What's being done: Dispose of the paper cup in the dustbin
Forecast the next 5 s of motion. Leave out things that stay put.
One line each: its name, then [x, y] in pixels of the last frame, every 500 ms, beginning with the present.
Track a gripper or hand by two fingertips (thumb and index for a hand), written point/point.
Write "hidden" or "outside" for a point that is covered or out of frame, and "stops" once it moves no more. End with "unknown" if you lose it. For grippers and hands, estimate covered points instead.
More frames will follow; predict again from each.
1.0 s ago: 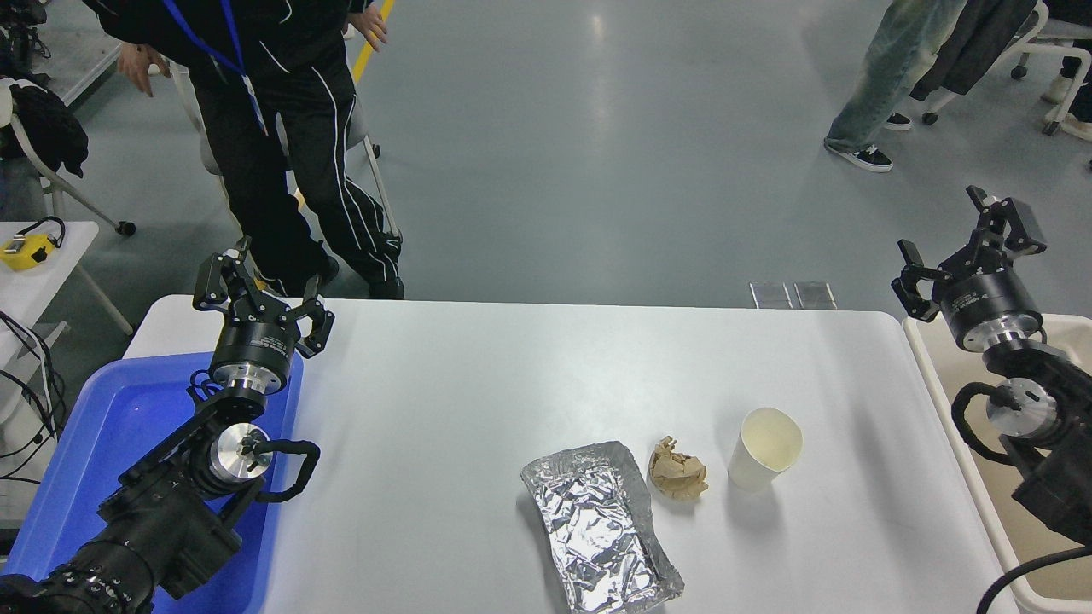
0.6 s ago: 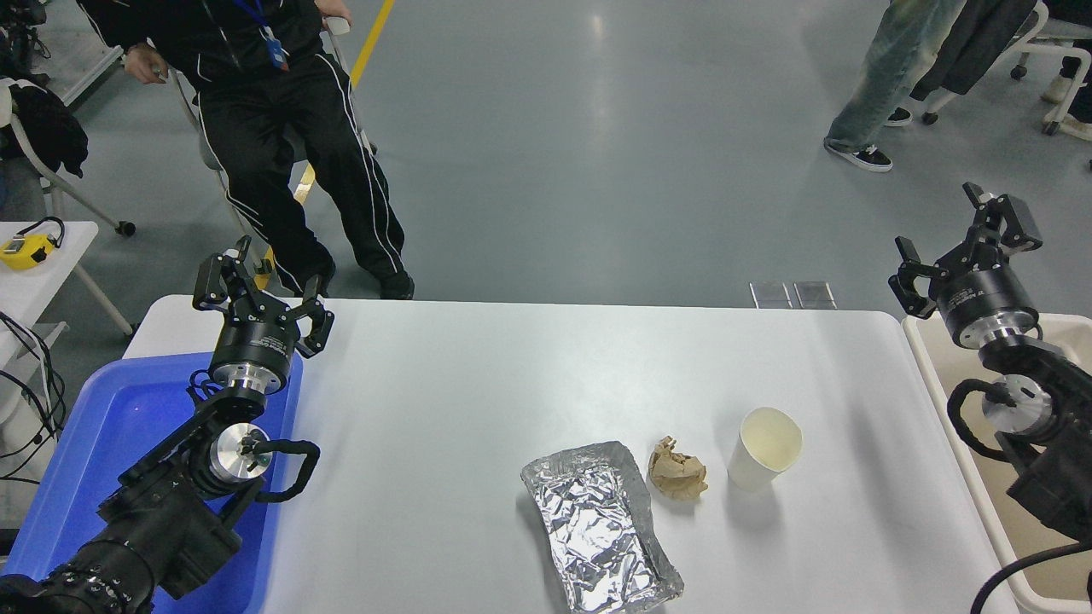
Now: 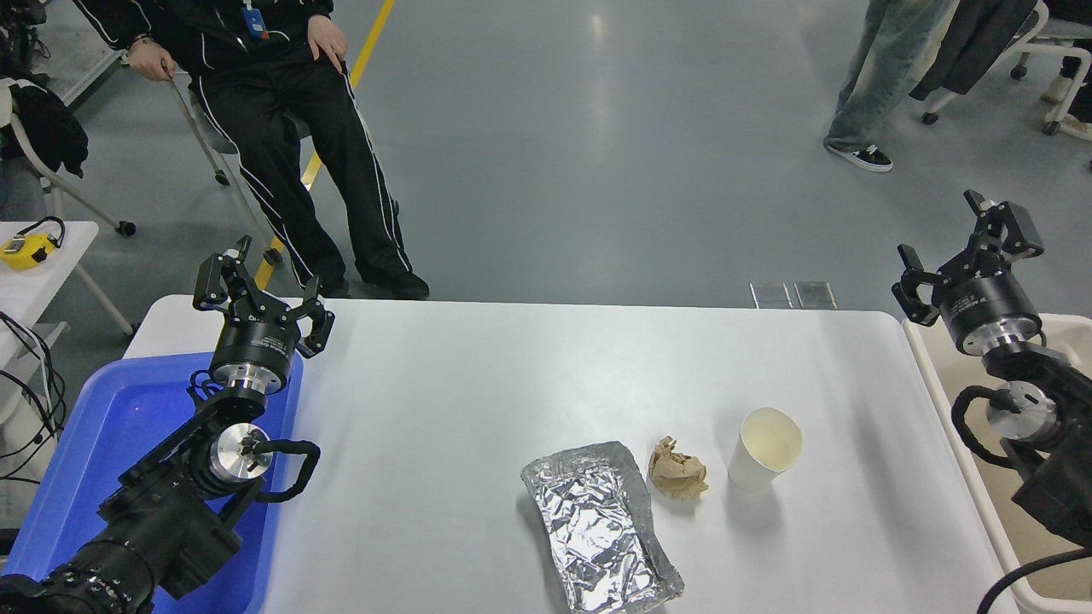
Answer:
white paper cup: [764, 449] [764, 449] [764, 449] [764, 449] [764, 449] [764, 449] [765, 449] [770, 436] [785, 375] hidden hidden
right gripper: [901, 246]/[969, 193] [876, 214]/[927, 151] [797, 210]/[816, 190] [772, 215]/[786, 198] [787, 316]/[804, 313] [763, 425]/[781, 434] [761, 442]/[776, 451] [779, 417]/[794, 426] [798, 358]/[814, 365] outside outside
human hand on the left: [174, 70]/[166, 80] [167, 80]/[162, 95] outside outside outside outside outside [263, 95]/[272, 115] [256, 105]/[270, 127] [256, 99]/[271, 120] [253, 102]/[258, 119]
human hand on the right: [316, 56]/[338, 70] [297, 103]/[321, 115] outside outside outside outside [218, 19]/[211, 32] [243, 87]/[232, 105] [248, 100]/[239, 116] [252, 97]/[246, 113] [265, 98]/[266, 114]

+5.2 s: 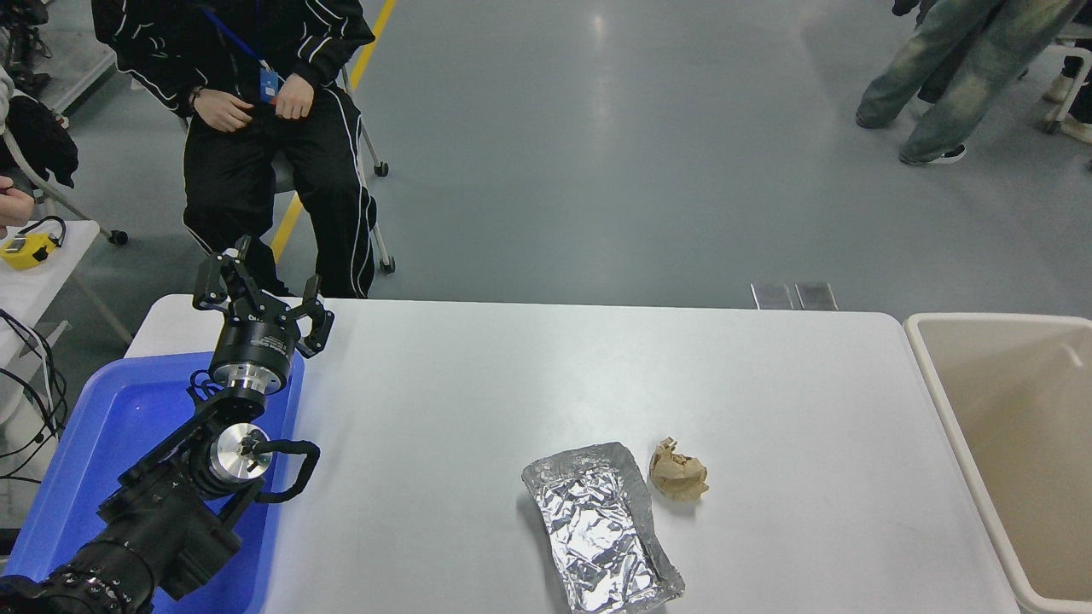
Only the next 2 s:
right gripper: outside [1089, 443]/[1090, 452] outside outside [967, 142]/[1025, 60]
human hand on the left: [251, 106]/[249, 119] [229, 123]/[230, 133] [269, 84]/[274, 96] [260, 89]/[262, 104] [261, 77]/[266, 96]

